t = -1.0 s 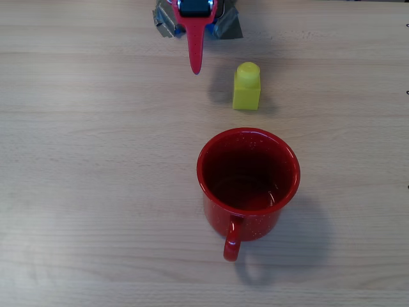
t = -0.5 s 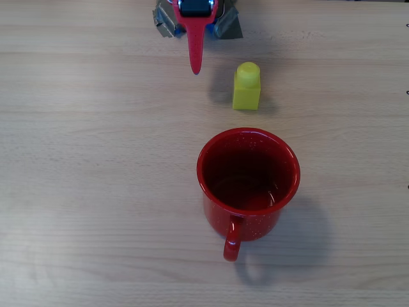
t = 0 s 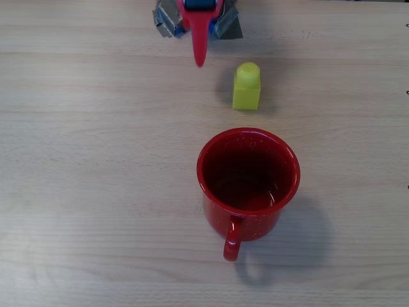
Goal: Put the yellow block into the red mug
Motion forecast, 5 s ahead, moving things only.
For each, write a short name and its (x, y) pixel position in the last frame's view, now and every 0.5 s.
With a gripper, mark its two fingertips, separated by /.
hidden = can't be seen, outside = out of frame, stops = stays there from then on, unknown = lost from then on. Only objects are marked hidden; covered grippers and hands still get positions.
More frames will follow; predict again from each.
yellow block: (247, 87) (247, 87) (247, 87) (247, 87) (247, 87) (247, 87) (248, 75) (249, 61) (250, 46) (254, 66) (252, 109)
red and blue gripper: (200, 66)/(200, 67) (219, 63)/(219, 64) (238, 60)/(238, 61) (248, 77)/(246, 67) (250, 101)/(247, 76) (248, 110)/(246, 85) (249, 98)/(247, 78) (250, 82)/(248, 67) (251, 65)/(249, 55) (256, 86)/(253, 75) (252, 131)/(249, 116)

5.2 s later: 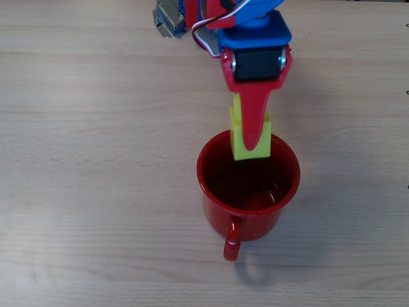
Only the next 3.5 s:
yellow block: (250, 128) (248, 153) (247, 177) (245, 197) stops
red and blue gripper: (250, 150)/(247, 134) (243, 143)/(240, 132) (235, 137)/(233, 130) (226, 126)/(225, 124) (212, 100)/(211, 99) (197, 74)/(197, 74) (194, 66)/(194, 66) (199, 69)/(199, 69)

